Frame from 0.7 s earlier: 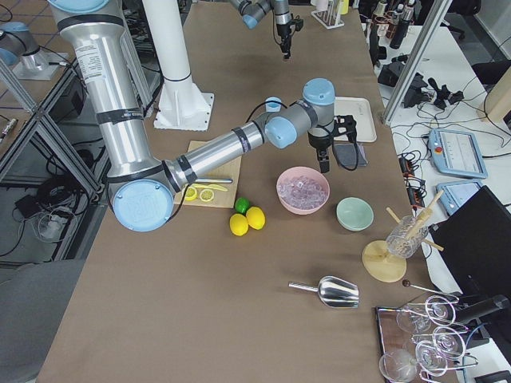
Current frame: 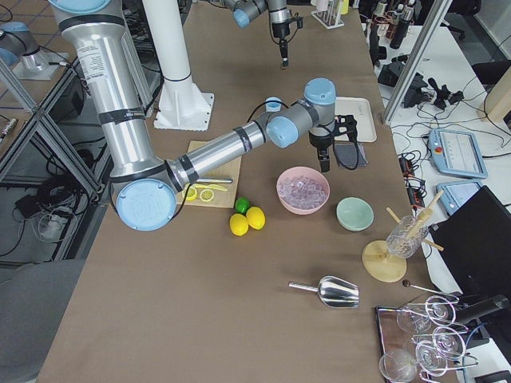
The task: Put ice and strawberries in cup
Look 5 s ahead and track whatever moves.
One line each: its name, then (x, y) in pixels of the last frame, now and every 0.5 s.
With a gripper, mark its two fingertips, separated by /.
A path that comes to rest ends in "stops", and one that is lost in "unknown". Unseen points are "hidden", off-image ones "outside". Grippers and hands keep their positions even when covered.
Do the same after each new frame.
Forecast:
small red strawberry: (285, 65) (271, 84) hidden hidden hidden hidden hidden hidden hidden hidden hidden
robot's left gripper: (285, 64)/(285, 66) (266, 89)/(266, 91) (270, 94)/(270, 96) (272, 95)/(271, 97) (275, 95)/(274, 97) (278, 92)/(277, 98) (301, 71)/(297, 80) (324, 27)/(318, 36) outside outside outside
robot's right gripper: (320, 150)/(324, 171) (320, 150)/(324, 170) (319, 149)/(323, 169) (319, 147)/(322, 168) (318, 146)/(321, 167) (317, 146)/(321, 167) (318, 148)/(322, 169) (314, 168)/(318, 191) (287, 213)/(287, 239) (276, 226)/(273, 253) (276, 227)/(273, 254)

